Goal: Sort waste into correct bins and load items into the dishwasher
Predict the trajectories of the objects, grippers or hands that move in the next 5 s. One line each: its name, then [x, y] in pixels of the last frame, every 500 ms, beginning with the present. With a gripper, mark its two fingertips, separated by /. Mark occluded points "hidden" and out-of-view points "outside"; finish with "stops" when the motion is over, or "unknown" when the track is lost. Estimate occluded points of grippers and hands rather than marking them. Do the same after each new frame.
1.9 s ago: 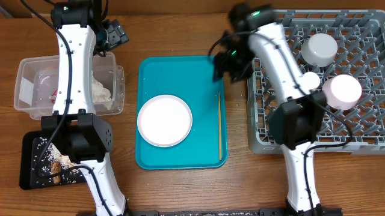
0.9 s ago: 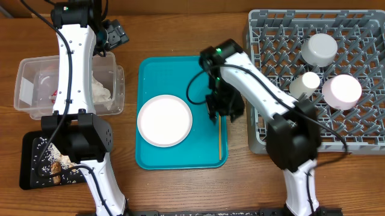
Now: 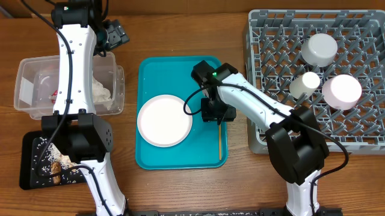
wooden chopstick: [220, 127] [219, 126] [215, 126] [235, 97] [269, 53] [279, 50] [266, 70] [256, 84] stops
robot's right gripper: [210, 121]/[224, 120] [209, 125]/[223, 124] [215, 125]/[216, 125] [221, 106]/[221, 106] [283, 47]/[283, 47] [281, 44]/[282, 44] [266, 53]/[279, 54] [242, 64]/[257, 66] [190, 86]/[213, 83] [185, 103]/[197, 103] [187, 111]/[196, 111]

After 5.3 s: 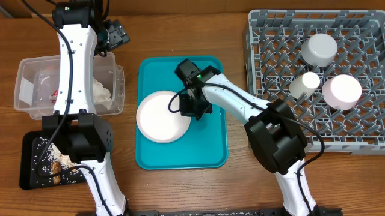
pale pink plate: [164, 116] [188, 95] [264, 32] [276, 30] [281, 29] [276, 32] [271, 35] [268, 32] stops
robot's right gripper: [190, 115]/[190, 115] [212, 95]/[212, 95] [298, 42]/[299, 42] [314, 40]/[314, 40] [304, 44]/[304, 44] [301, 49]/[301, 49] [275, 50]/[285, 52] [260, 49]/[294, 58] [270, 79]/[309, 89] [267, 119]/[306, 126] [268, 122]/[307, 130]

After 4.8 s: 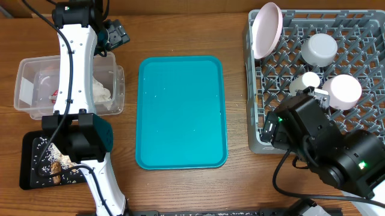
robot's left gripper: [94, 57]/[121, 42] [94, 57]/[121, 42] [94, 57]/[121, 42] [94, 57]/[121, 42] [94, 57]/[121, 42] [94, 57]/[121, 42] [94, 57]/[121, 42] [94, 57]/[121, 42] [94, 57]/[121, 42] [94, 81]/[123, 68] [106, 67]/[141, 61]
robot's right gripper: [268, 122]/[307, 130] [263, 118]/[301, 127] [250, 113]/[281, 108] [253, 123]/[282, 116] [272, 119]/[302, 117] [279, 120]/[310, 120] stops

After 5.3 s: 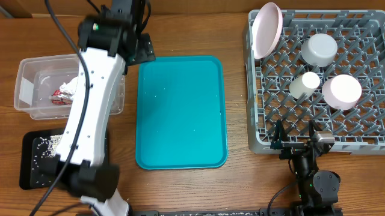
robot's left gripper: [108, 61]/[142, 54] [103, 103]/[136, 96] [94, 127]/[126, 118] [100, 128]/[130, 120] [102, 126]/[133, 122] [100, 124]/[133, 122] [92, 126]/[126, 122] [96, 129]/[128, 126] stops

